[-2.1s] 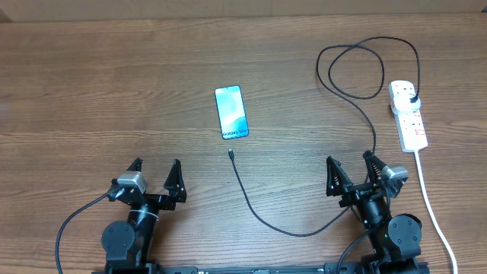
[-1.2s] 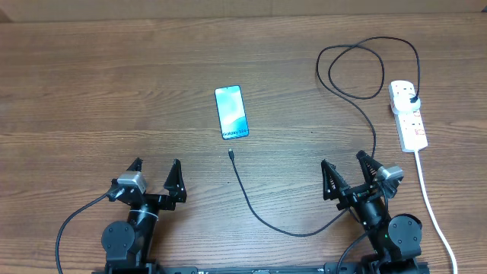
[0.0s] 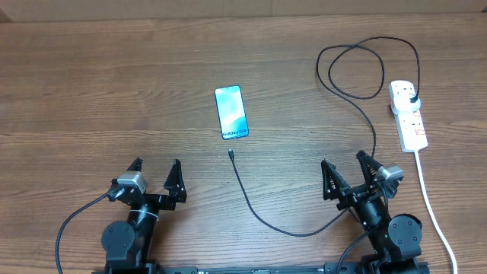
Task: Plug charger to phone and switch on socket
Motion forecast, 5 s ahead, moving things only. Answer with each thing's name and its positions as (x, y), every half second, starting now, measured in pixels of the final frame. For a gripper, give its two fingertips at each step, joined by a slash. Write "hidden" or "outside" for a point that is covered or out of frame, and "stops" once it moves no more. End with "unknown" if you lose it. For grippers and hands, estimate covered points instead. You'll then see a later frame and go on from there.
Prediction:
robot's left gripper: (140, 160)/(176, 161) (142, 160)/(178, 161) (164, 163)/(195, 172) (163, 150)/(197, 154) (190, 123)/(230, 131) (203, 130)/(239, 136) (207, 129)/(242, 127) (208, 108)/(244, 104) (213, 122)/(247, 118) (216, 120)/(248, 115) (214, 120)/(246, 113)

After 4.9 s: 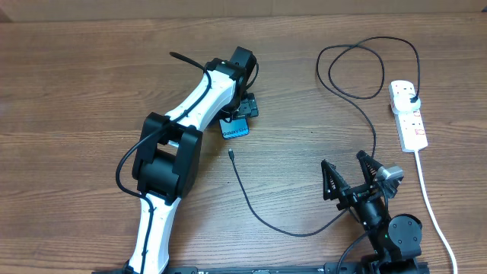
blue-screen Galaxy smartphone: (232, 112) (232, 112) (232, 112) (230, 112) (230, 113) (231, 116) (233, 118) (239, 115) (240, 115) (241, 115) (245, 117)
robot's left gripper: (213, 120)/(245, 114) (216, 120)/(247, 112) (216, 121)/(245, 113) (217, 122)/(242, 115) (218, 123)/(242, 116) (219, 126)/(242, 120) (220, 128)/(244, 122) (230, 125)/(254, 117) (232, 126)/(255, 116) (234, 126)/(257, 116) (243, 128)/(266, 116)
robot's right gripper: (326, 162)/(359, 153) (326, 162)/(359, 153) (326, 162)/(359, 153) (326, 162)/(359, 153) (326, 162)/(359, 153) (326, 162)/(359, 153) (317, 170)/(336, 160) (306, 176)/(321, 168) (275, 148)/(298, 151) (254, 129)/(275, 134) (249, 127)/(266, 132)

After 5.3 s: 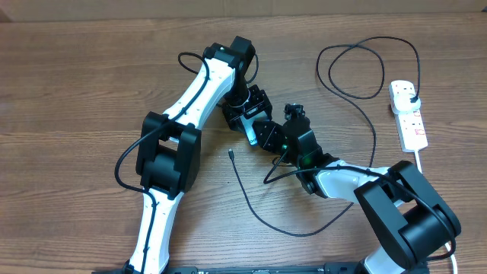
blue-screen Galaxy smartphone: (248, 118) (256, 110) (272, 93) (258, 97) (244, 100) (239, 98) (237, 107) (232, 117) (229, 123) (230, 123) (227, 117)
robot's left gripper: (247, 129)/(269, 116) (237, 119)/(268, 102) (218, 91)/(250, 81) (234, 103)/(249, 93) (248, 97)/(253, 86) (249, 94)/(250, 90) (250, 96)/(250, 96) (233, 112)/(232, 111) (235, 119)/(235, 118) stops
robot's right gripper: (256, 125)/(263, 128) (266, 118)/(266, 118) (280, 103)/(280, 103) (273, 106)/(273, 106) (254, 109)/(254, 109) (253, 107)/(253, 107) (247, 106)/(256, 116) (272, 133)/(291, 144) (292, 161)/(321, 171) (294, 167)/(325, 178) (253, 182)/(283, 169)

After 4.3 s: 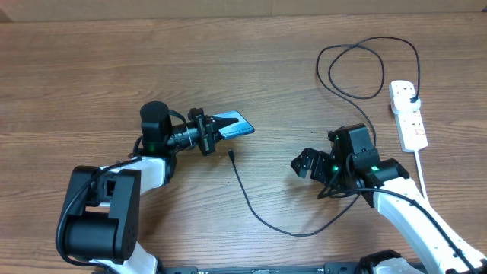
blue-screen Galaxy smartphone: (231, 125) (228, 119) (224, 112) (214, 102) (205, 100) (196, 98) (197, 99) (206, 103) (217, 104) (238, 96) (249, 91)
black charger cable plug: (231, 154) (231, 154) (231, 154) (231, 154) hidden hidden hidden hidden (261, 150) (273, 150) (267, 145)
robot's left gripper: (238, 122)/(237, 122) (239, 123)/(239, 123) (231, 106)/(231, 105) (217, 99)/(217, 98) (209, 96)/(209, 96) (200, 94)/(200, 94) (200, 94)/(199, 94) (200, 94)/(200, 94) (225, 104)/(225, 103) (247, 93)/(247, 92) (254, 88)/(254, 87)
robot's right gripper: (294, 165)/(324, 176) (268, 175)/(300, 171) (244, 182)/(270, 166) (229, 172)/(250, 155) (224, 167)/(241, 153) (226, 162)/(236, 153) (230, 157)/(230, 157) (248, 151)/(248, 151) (263, 155)/(263, 155) (275, 157)/(275, 157) (270, 147)/(270, 147)

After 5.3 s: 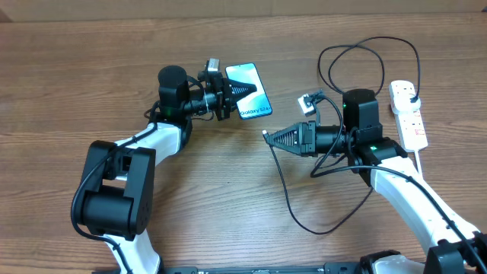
black charger cable plug: (266, 136) (263, 129) (263, 127) (263, 125) stops
robot's right gripper: (269, 140)/(269, 140) (266, 132)/(266, 132) (266, 130)/(266, 130) stops

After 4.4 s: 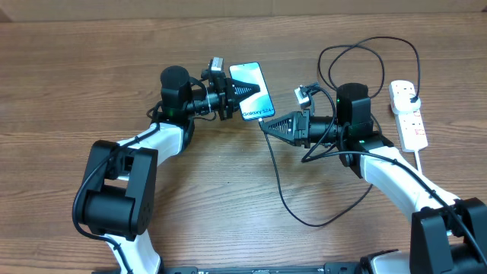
blue-screen Galaxy smartphone: (252, 91) (251, 89) (251, 88) (250, 86) (250, 84) (250, 81) stops
black charger cable plug: (262, 124) (261, 123) (260, 122) (259, 120) (261, 118) stops
robot's left gripper: (258, 89)/(259, 88) (258, 89)/(258, 88) (258, 87)/(258, 87) (257, 84)/(257, 84) (258, 83)/(258, 82) (256, 78)/(256, 77) stops
robot's right gripper: (265, 128)/(265, 128) (265, 127)/(265, 127) (265, 125)/(265, 125) (260, 122)/(260, 122) (264, 119)/(264, 119) stops

